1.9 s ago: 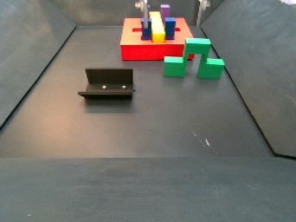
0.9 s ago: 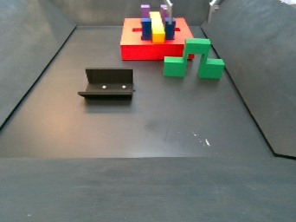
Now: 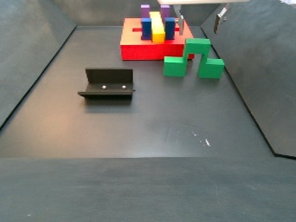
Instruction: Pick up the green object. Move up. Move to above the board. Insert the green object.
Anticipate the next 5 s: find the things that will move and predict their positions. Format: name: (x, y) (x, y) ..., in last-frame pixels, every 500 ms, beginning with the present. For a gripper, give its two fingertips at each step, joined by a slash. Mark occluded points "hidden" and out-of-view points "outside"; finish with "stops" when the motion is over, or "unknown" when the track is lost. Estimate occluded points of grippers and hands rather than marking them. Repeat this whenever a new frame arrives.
green arch-shaped block: (194, 60) (194, 60) (194, 60) (194, 60) (194, 60) (193, 60) (192, 59) (191, 58) (190, 56) (190, 55) (191, 46)
gripper: (181, 33)/(213, 32) (181, 33)/(214, 33) (180, 34)/(213, 34) (179, 36)/(212, 37) (177, 40)/(209, 40) (176, 45)/(208, 45) (175, 51)/(205, 51) (183, 50)/(196, 50) (182, 50)/(196, 50) (182, 48)/(195, 49) (182, 41)/(196, 41)

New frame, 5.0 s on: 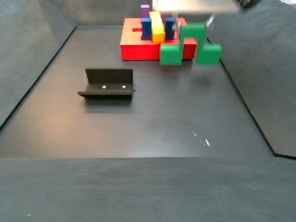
green arch-shaped block: (191, 46) (201, 8) hidden hidden hidden hidden hidden (152, 5) (156, 6) (157, 9) (157, 11)
gripper: (182, 41)/(196, 41) outside outside outside outside outside outside outside outside outside/(162, 1) (151, 2)/(162, 3)

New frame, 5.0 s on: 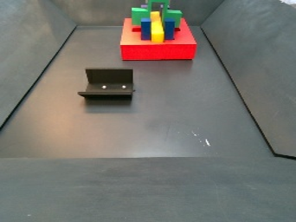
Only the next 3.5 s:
green arch-shaped block: (157, 11) (158, 13) (157, 14) (157, 16) (157, 18) (158, 20) (157, 24) (156, 27)
gripper: (151, 2)/(162, 3) (152, 5)/(163, 5) (151, 6)/(162, 6) (150, 7)/(161, 8) (150, 9)/(161, 10) (152, 12)/(163, 12) (151, 15)/(162, 15) (150, 22)/(161, 23)

